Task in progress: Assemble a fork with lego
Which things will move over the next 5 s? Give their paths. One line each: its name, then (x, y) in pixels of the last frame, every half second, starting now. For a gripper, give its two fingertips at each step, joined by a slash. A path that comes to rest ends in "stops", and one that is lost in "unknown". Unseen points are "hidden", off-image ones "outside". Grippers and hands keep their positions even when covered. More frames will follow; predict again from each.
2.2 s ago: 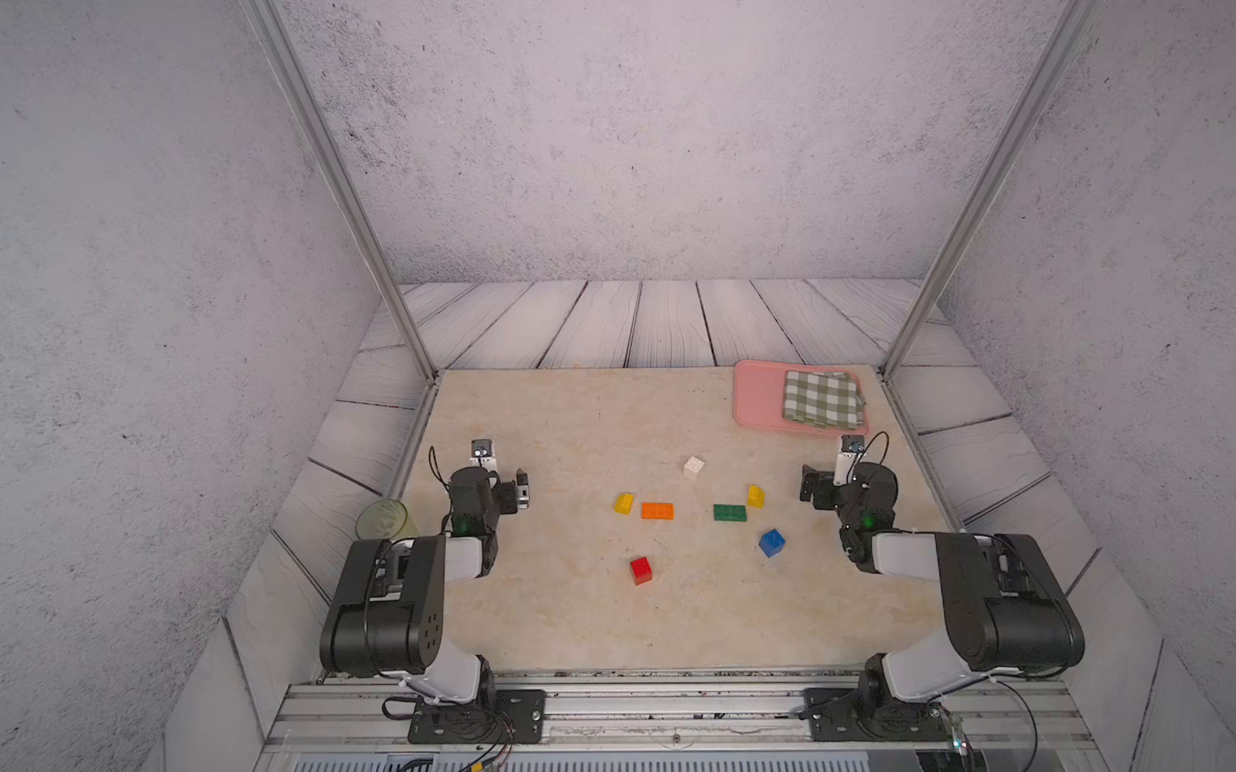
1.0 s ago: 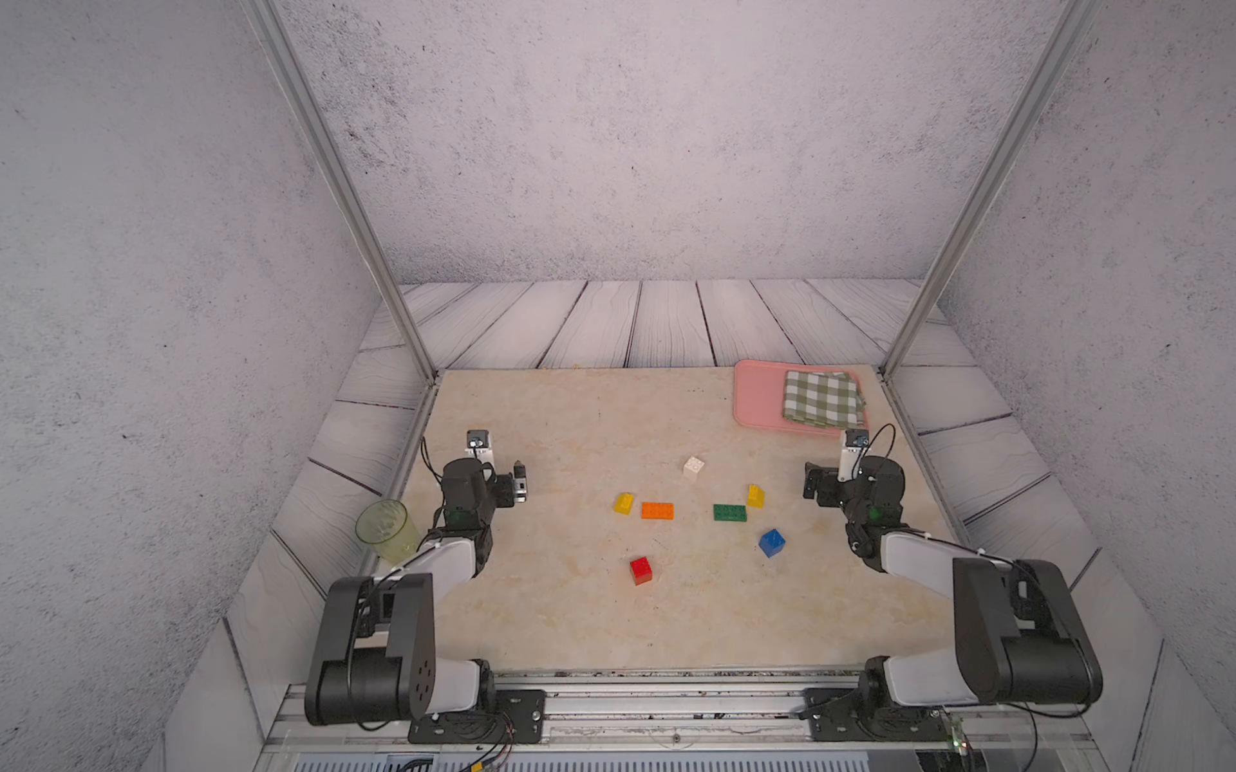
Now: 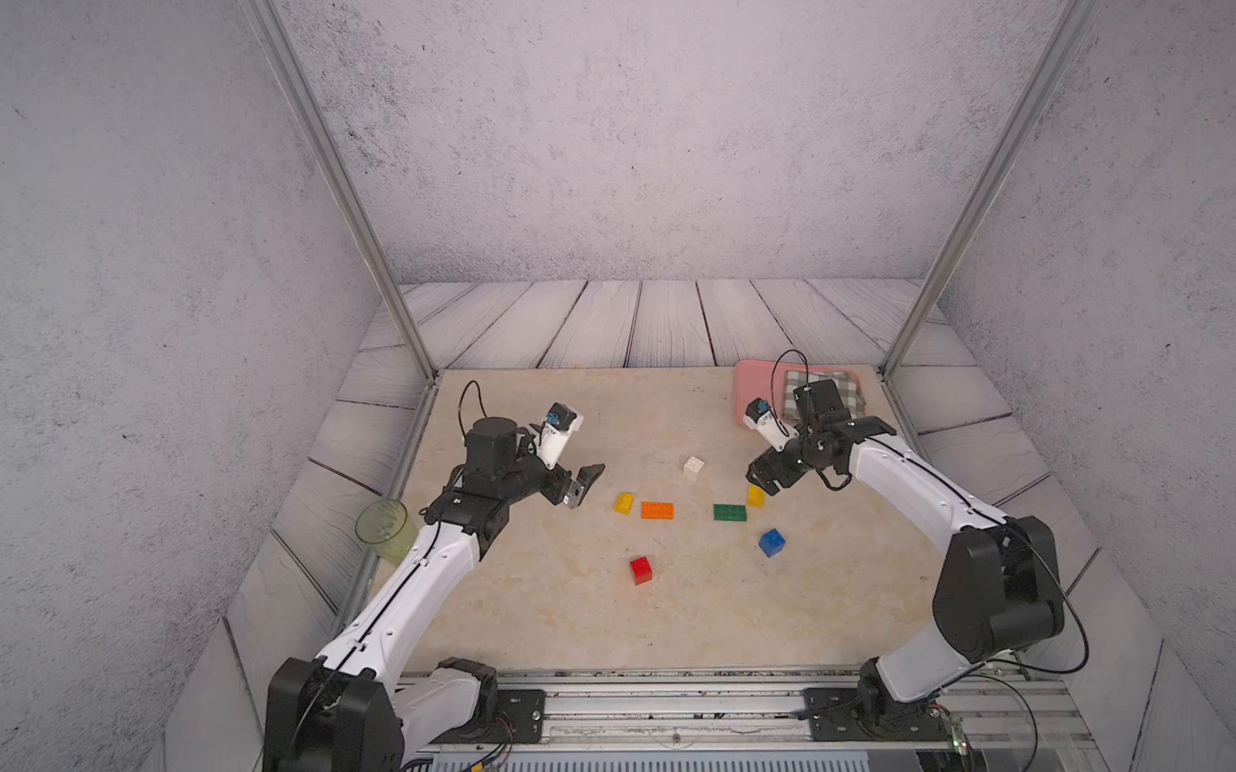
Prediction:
robot's left gripper: (565, 436)/(603, 468) (591, 463)/(624, 496) (596, 464)/(628, 499) (595, 470)/(627, 504) (595, 471)/(626, 505) (593, 470)/(625, 504) (594, 472)/(624, 506) (595, 454)/(627, 489) (591, 457)/(623, 494) stops
robot's right gripper: (749, 478)/(781, 452) (753, 502)/(779, 478) (753, 505)/(770, 472) (751, 515)/(762, 483) (752, 514)/(759, 490) (751, 511)/(758, 488) (752, 504)/(756, 491) (749, 497)/(752, 483) (739, 513)/(741, 498) stops

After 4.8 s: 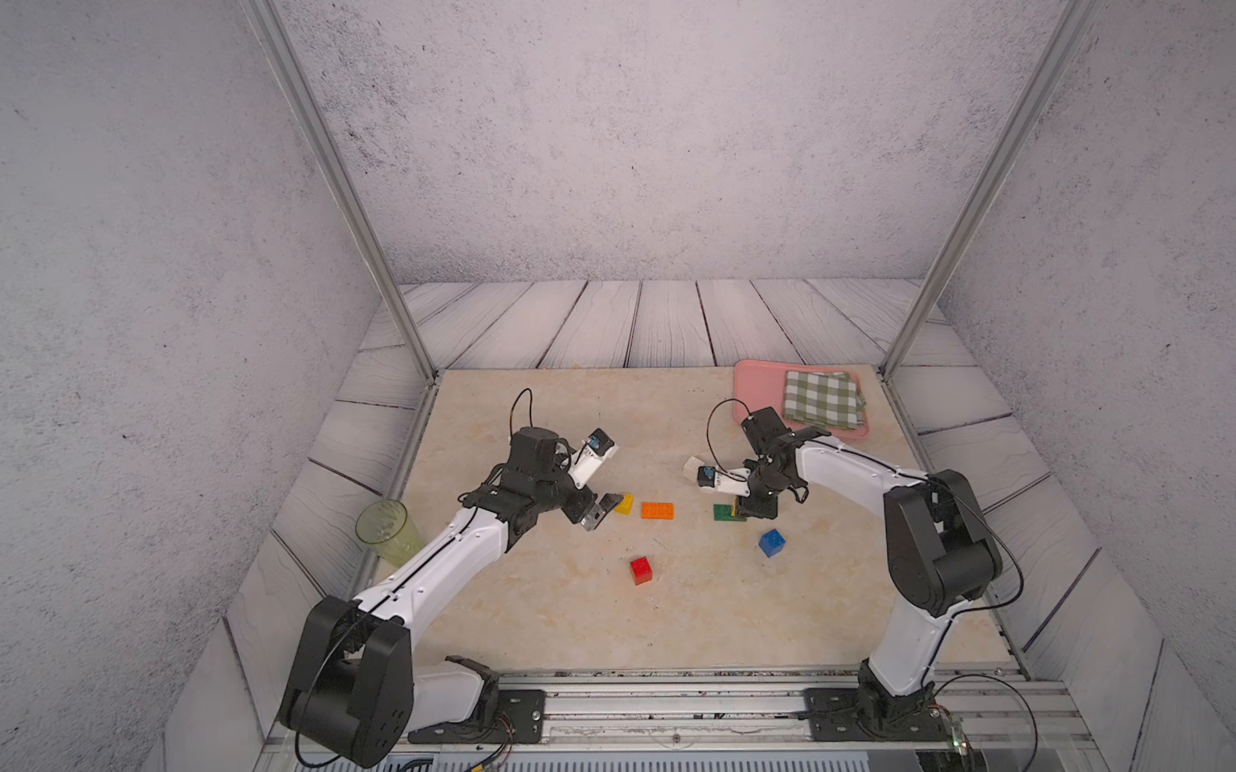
robot's left gripper: (590, 462)/(621, 499) (590, 462)/(621, 499) (589, 462)/(621, 499) (589, 464)/(620, 501) (587, 466)/(619, 502) (587, 466)/(619, 502) (584, 462)/(617, 499) (579, 459)/(614, 494) (531, 442)/(575, 466) (499, 473)/(549, 486) (502, 480)/(551, 493)
robot's right gripper: (739, 515)/(739, 500) (739, 519)/(740, 504) (739, 517)/(739, 502) (737, 517)/(736, 501) (735, 518)/(735, 502) (728, 523)/(729, 507) (720, 528)/(722, 512) (713, 526)/(719, 499) (666, 474)/(681, 443) (630, 506)/(646, 474) (617, 517)/(633, 486)

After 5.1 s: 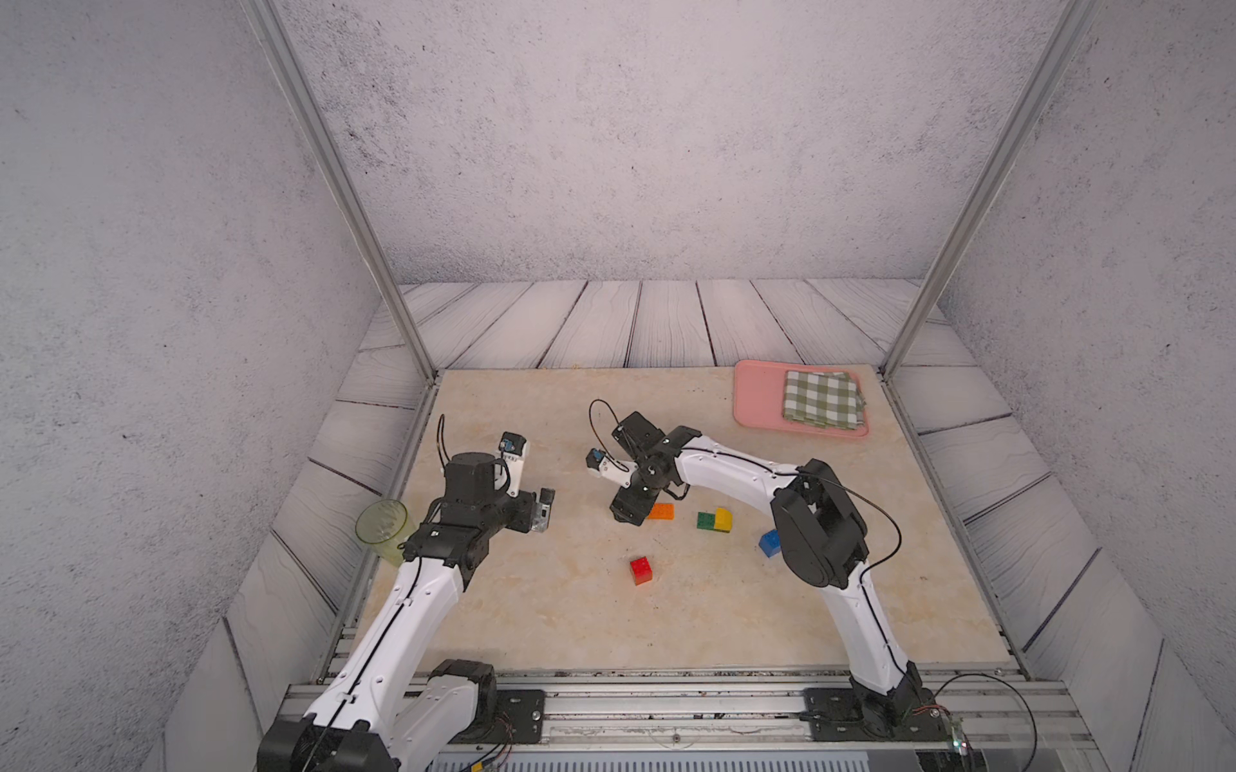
yellow lego brick: hidden hidden (624, 504) (627, 502) (635, 505) (644, 508) (648, 508) stops
robot's left gripper: (504, 481)/(553, 494) (506, 482)/(554, 495) (510, 482)/(558, 495) (517, 469)/(564, 485) (547, 470)/(588, 496) (546, 482)/(586, 509) stops
robot's right gripper: (617, 519)/(633, 489) (616, 519)/(628, 495) (619, 514)/(625, 501) (624, 516)/(629, 502) (636, 510)/(639, 495) (643, 512)/(645, 496) (649, 512)/(650, 496) (651, 512)/(653, 496) (654, 512)/(657, 496) (653, 511)/(658, 497) (660, 504)/(667, 490)

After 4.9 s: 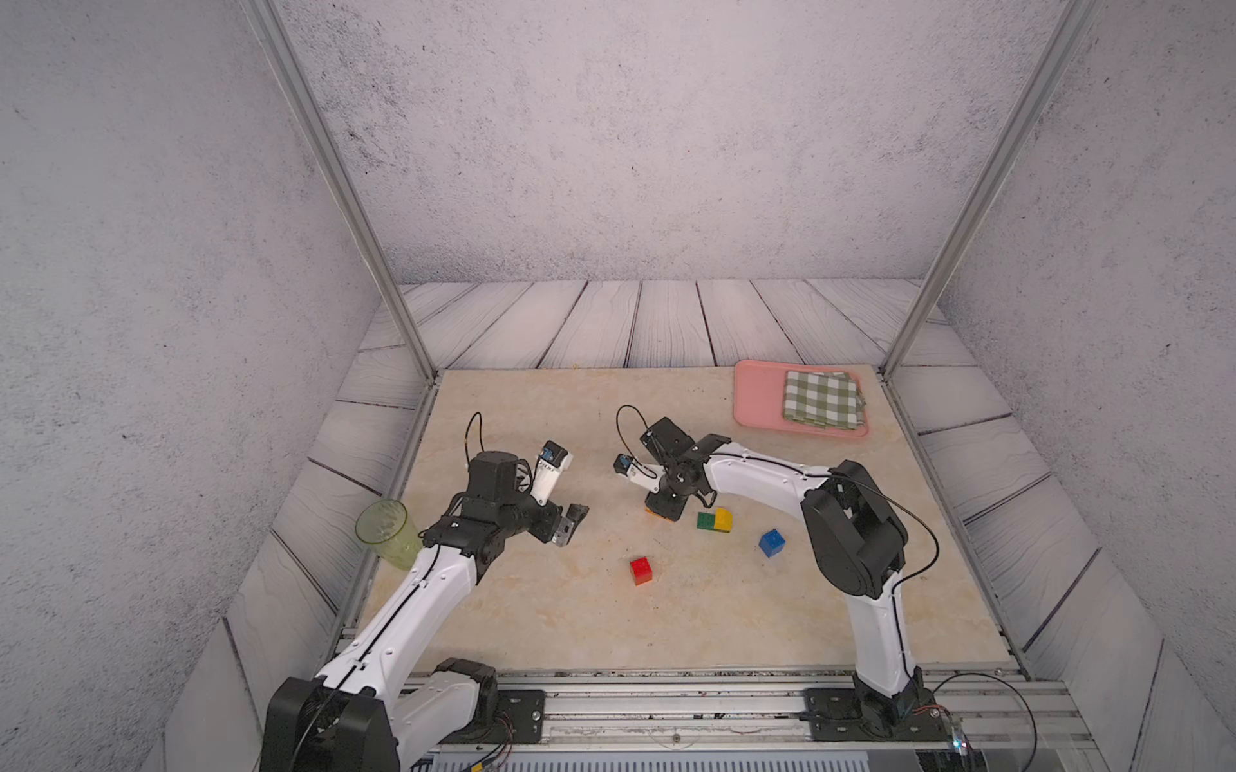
robot's right gripper: (655, 509)/(662, 494) (664, 502)/(670, 488) (656, 525)/(660, 510) (653, 522)/(656, 507) (652, 527)/(656, 513) (653, 530)/(659, 518) (646, 530)/(654, 521) (645, 527)/(653, 518) (651, 517)/(660, 507) stops

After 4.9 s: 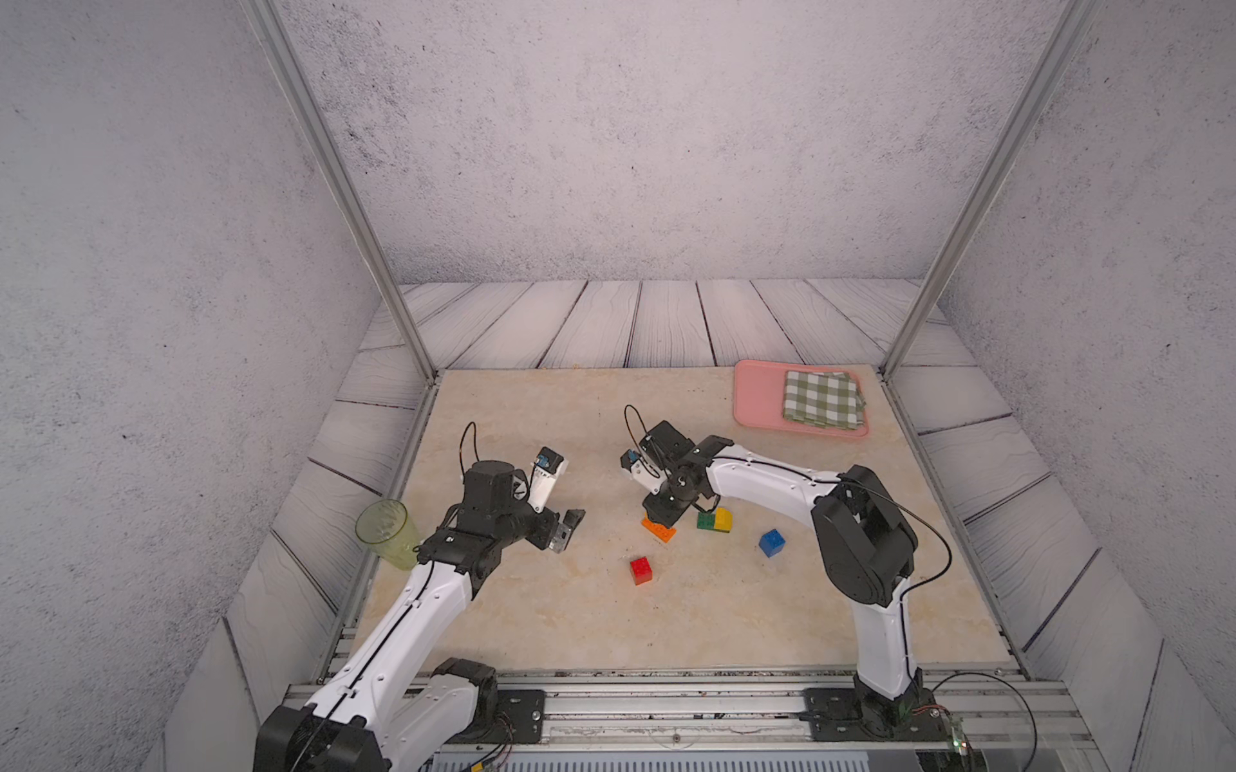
robot's left gripper: (542, 488)/(583, 514) (542, 489)/(583, 515) (542, 490)/(583, 516) (541, 489)/(582, 516) (541, 490)/(582, 517) (541, 490)/(582, 517) (541, 490)/(582, 517) (540, 490)/(582, 516) (557, 479)/(596, 511) (593, 488)/(627, 525) (602, 492)/(635, 529)
robot's right gripper: (651, 518)/(661, 507) (649, 524)/(659, 512) (648, 524)/(658, 513) (647, 525)/(657, 513) (647, 527)/(658, 515) (648, 530)/(659, 519) (653, 527)/(659, 512) (647, 532)/(657, 505) (681, 493)/(706, 465) (757, 548)/(793, 526) (763, 547)/(793, 531)

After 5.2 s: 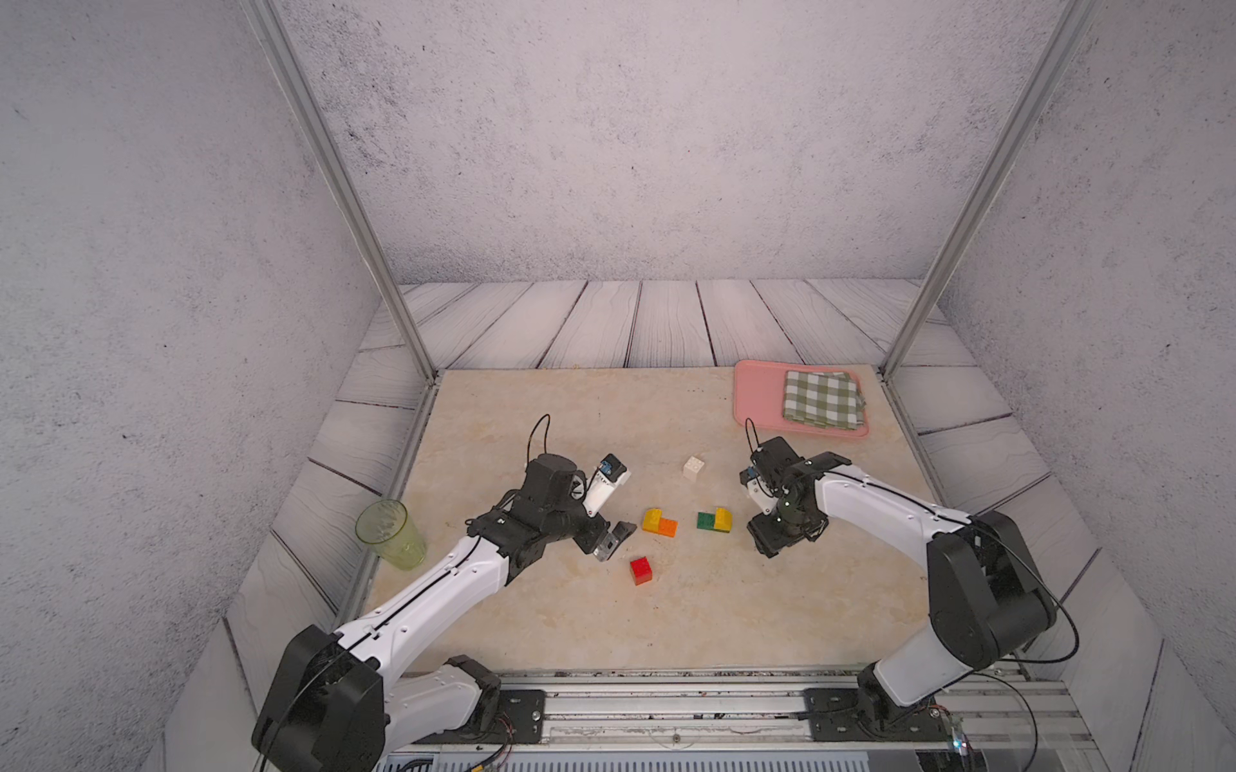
blue lego brick: hidden hidden hidden (713, 488) (697, 504) (697, 512) stops
robot's left gripper: (601, 491)/(635, 528) (599, 491)/(633, 528) (588, 478)/(624, 513) (558, 468)/(600, 496) (550, 480)/(593, 506) stops
robot's right gripper: (762, 549)/(789, 534) (765, 549)/(778, 542) (755, 500)/(769, 491) (708, 494)/(717, 479) (700, 513)/(705, 497) (700, 520)/(703, 504) stops

